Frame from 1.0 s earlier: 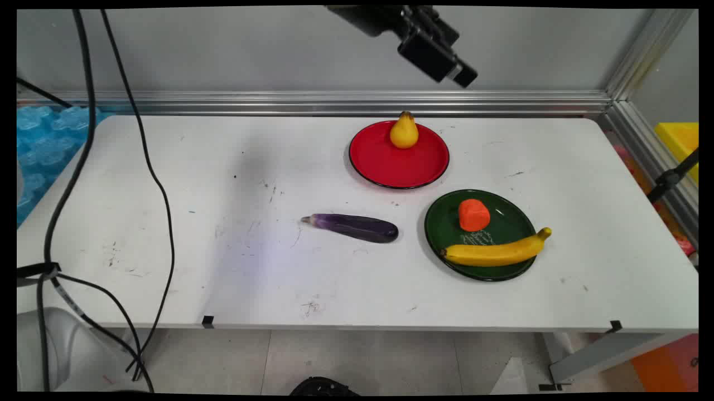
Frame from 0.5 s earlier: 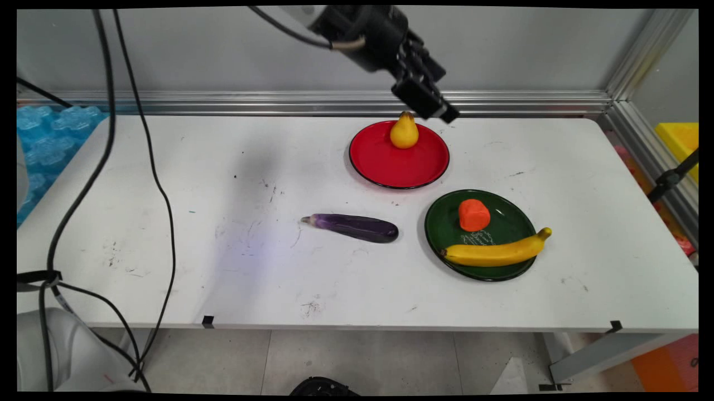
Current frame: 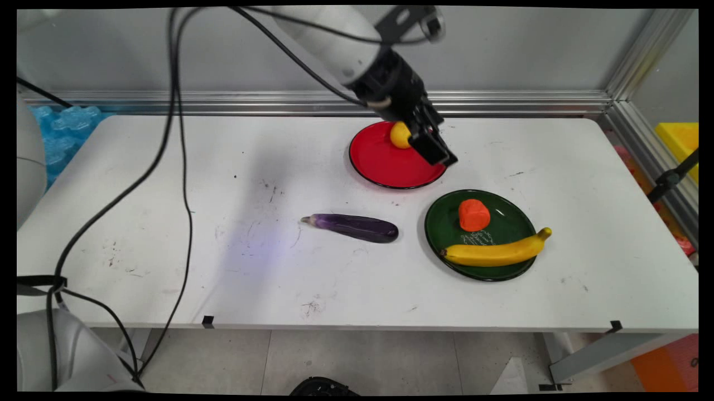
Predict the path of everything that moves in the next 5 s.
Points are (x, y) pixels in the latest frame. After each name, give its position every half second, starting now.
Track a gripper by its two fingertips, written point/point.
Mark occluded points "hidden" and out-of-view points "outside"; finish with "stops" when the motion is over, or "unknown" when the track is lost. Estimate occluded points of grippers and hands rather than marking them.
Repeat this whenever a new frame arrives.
orange fruit: (474, 215) (474, 215) (474, 215) (474, 215) (475, 215) (457, 211) (428, 205) (398, 199) (382, 219) (366, 241) (353, 260)
black robot gripper: (451, 163)/(440, 120) (461, 194)/(455, 154) (470, 216)/(465, 177) (474, 229)/(469, 192) (476, 228)/(472, 201) (458, 223)/(457, 201) (428, 217)/(429, 195) (398, 211)/(400, 189) (384, 235)/(386, 208) (371, 261)/(374, 229) (360, 283)/(363, 247)

